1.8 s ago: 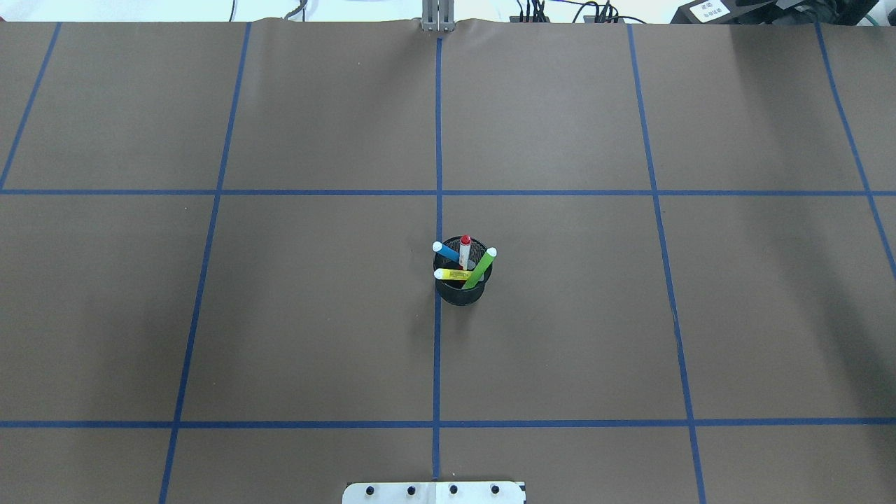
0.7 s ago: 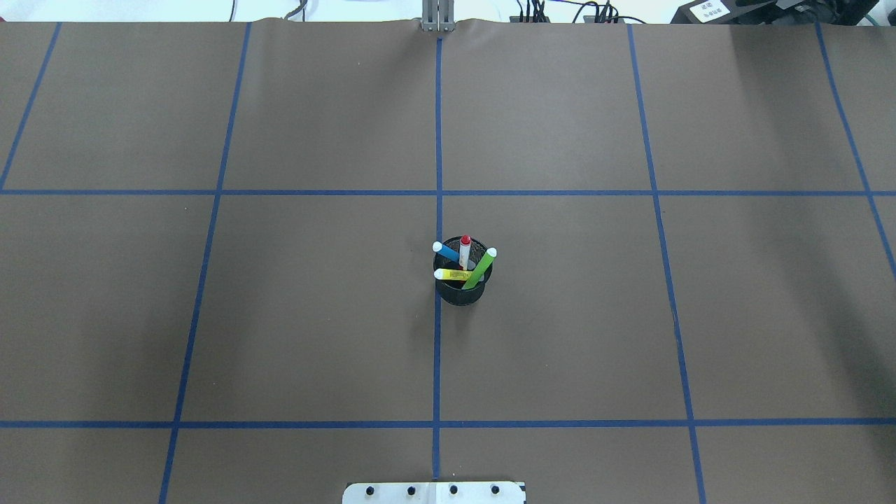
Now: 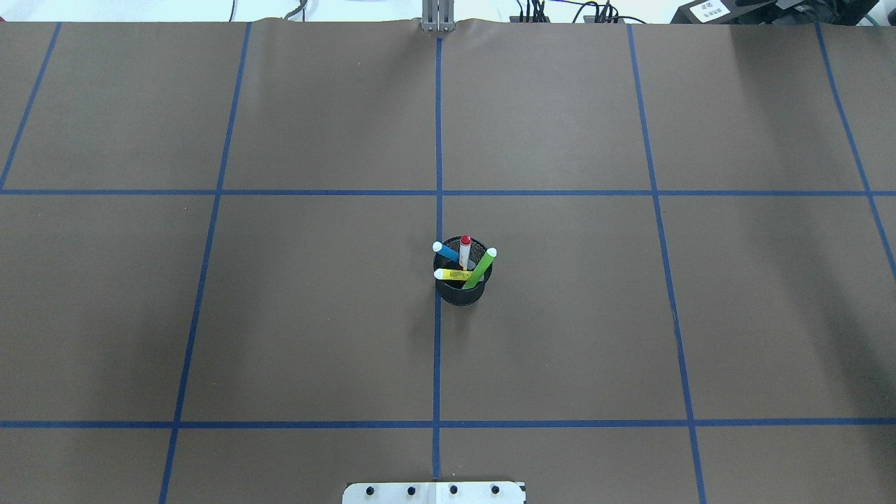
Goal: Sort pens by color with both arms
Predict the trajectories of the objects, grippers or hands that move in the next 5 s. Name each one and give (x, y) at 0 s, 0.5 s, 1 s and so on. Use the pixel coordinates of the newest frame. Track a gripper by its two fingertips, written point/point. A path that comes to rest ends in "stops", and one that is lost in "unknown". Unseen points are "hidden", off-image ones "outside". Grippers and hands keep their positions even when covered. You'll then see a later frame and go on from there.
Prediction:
robot's right gripper: outside outside outside (893, 198)/outside (766, 179)/(815, 176) (600, 185)/(655, 183) (474, 202)/(533, 194) (380, 219)/(433, 213) (390, 241)/(430, 236) (411, 246)/(447, 240) (422, 248)/(452, 243)

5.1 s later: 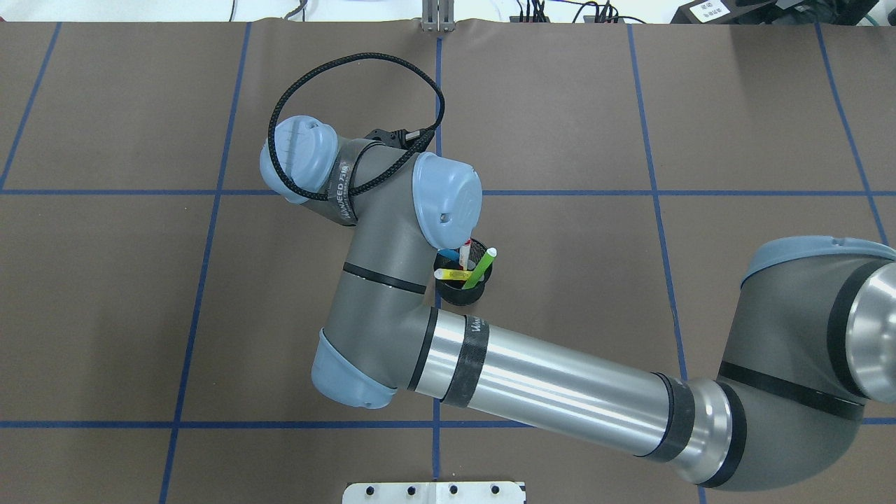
blue pen: (455, 258) (455, 258) (454, 254) (448, 230) hidden hidden hidden (528, 112) (523, 124) (522, 133) (522, 134)
robot's right gripper: (425, 249)/(453, 244) (431, 251)/(454, 247) (437, 247)/(447, 245) (425, 217)/(436, 215) (430, 133)/(444, 132) (501, 82)/(513, 82) (533, 68)/(543, 68) (528, 95)/(537, 95) (523, 121)/(532, 121) (522, 131)/(533, 130) (508, 128)/(538, 126)

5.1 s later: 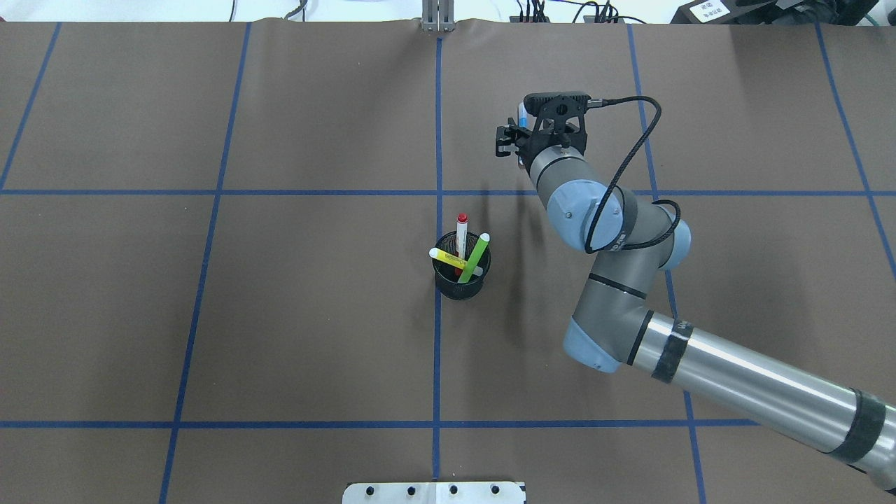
white pen with red cap: (461, 245) (461, 245) hidden hidden hidden hidden hidden hidden hidden (470, 189) (448, 119)
robot's left gripper: outside (38, 142)/(100, 137) (216, 192)/(284, 185) (376, 193)/(435, 188) (423, 207)/(477, 204) (435, 226)/(484, 222) (446, 227)/(485, 223) (451, 227)/(478, 224) (464, 219)/(474, 217) (462, 168)/(474, 166) (441, 111)/(452, 109)
robot's right gripper: (511, 123)/(543, 121) (599, 90)/(642, 91) (733, 82)/(777, 89) (803, 105)/(848, 109) (814, 127)/(858, 131) (814, 136)/(860, 140) (816, 138)/(863, 142) (817, 139)/(864, 143) (819, 140)/(866, 144) (820, 138)/(868, 142) (822, 134)/(871, 137)

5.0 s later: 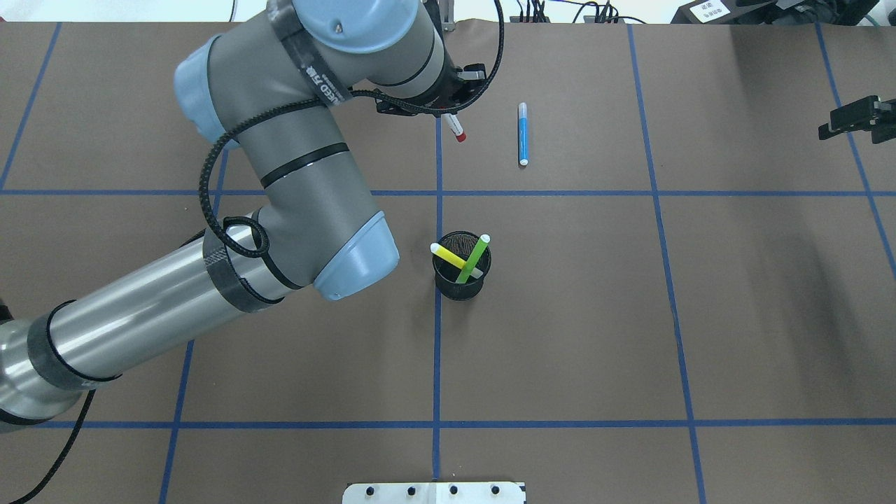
white pen with red cap: (448, 118) (449, 95) hidden hidden hidden hidden hidden hidden (486, 143) stops
robot's left gripper: (440, 111)/(452, 108) (446, 90)/(456, 88) (469, 110)/(479, 108) (466, 115)/(475, 113) (465, 120)/(474, 118) (467, 121)/(478, 119) (455, 126)/(502, 117) (447, 115)/(498, 105) (372, 117)/(424, 106) (256, 120)/(305, 106) (154, 125)/(202, 108)
robot's right gripper: (822, 134)/(871, 137) (820, 130)/(869, 134) (818, 132)/(867, 135) (818, 133)/(867, 137) (819, 135)/(868, 138) (819, 135)/(868, 139) (818, 134)/(867, 137) (796, 126)/(844, 129) (704, 132)/(749, 145) (566, 165)/(613, 195) (482, 187)/(531, 218)

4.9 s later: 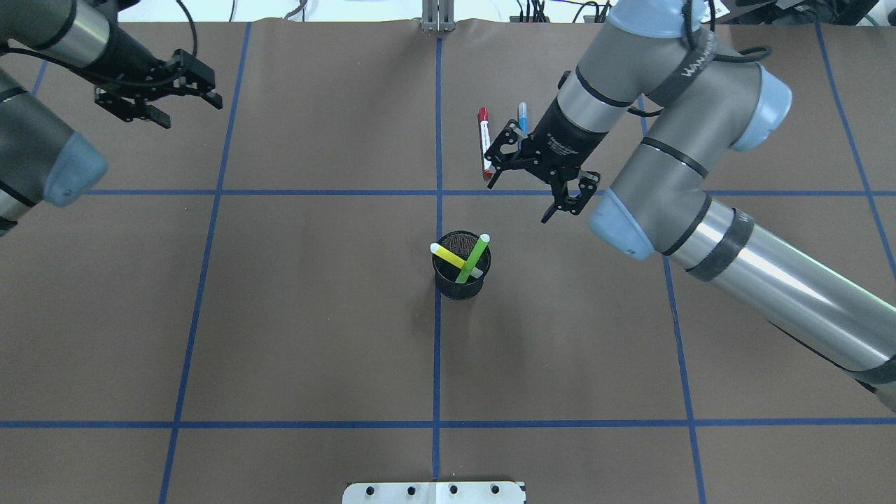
green pen: (473, 260) (473, 260) (473, 260) (473, 260) (471, 260) (469, 252) (481, 187) (488, 119) hidden hidden hidden
robot's left gripper: (176, 123)/(224, 106) (136, 129)/(183, 111) (136, 128)/(184, 110) (137, 126)/(185, 108) (139, 127)/(186, 108) (142, 126)/(189, 106) (144, 125)/(191, 105) (139, 123)/(187, 102) (104, 143)/(152, 122) (97, 149)/(145, 128) (97, 149)/(146, 129)
robot's right gripper: (501, 186)/(550, 217) (452, 199)/(499, 226) (459, 223)/(498, 244) (468, 232)/(494, 246) (476, 236)/(486, 241) (478, 223)/(488, 229) (486, 166)/(497, 173) (499, 93)/(511, 99) (463, 75)/(475, 79) (441, 69)/(452, 71) (435, 96)/(445, 98)

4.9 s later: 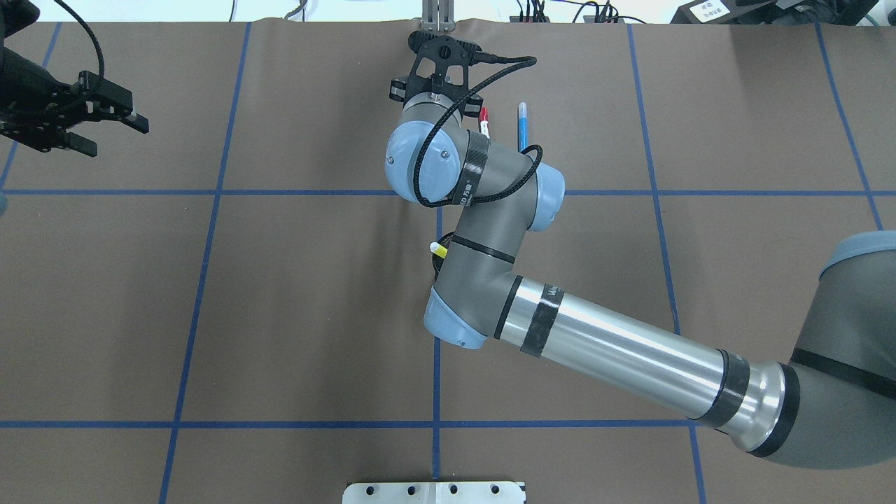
robot's left gripper: (97, 149)/(145, 129) (99, 149)/(147, 128) (99, 149)/(147, 128) (99, 149)/(147, 128) (100, 149)/(148, 128) (102, 147)/(150, 126) (168, 169)/(216, 144) (312, 233)/(364, 208) (383, 257)/(435, 236) (414, 262)/(459, 244) (424, 262)/(457, 249)
robot's right gripper: (435, 88)/(445, 90) (435, 113)/(445, 114) (437, 119)/(446, 119) (441, 116)/(451, 116) (438, 117)/(454, 118) (414, 113)/(465, 113) (496, 114)/(550, 117) (621, 131)/(674, 134) (723, 140)/(777, 141) (745, 144)/(799, 144) (747, 145)/(802, 145)

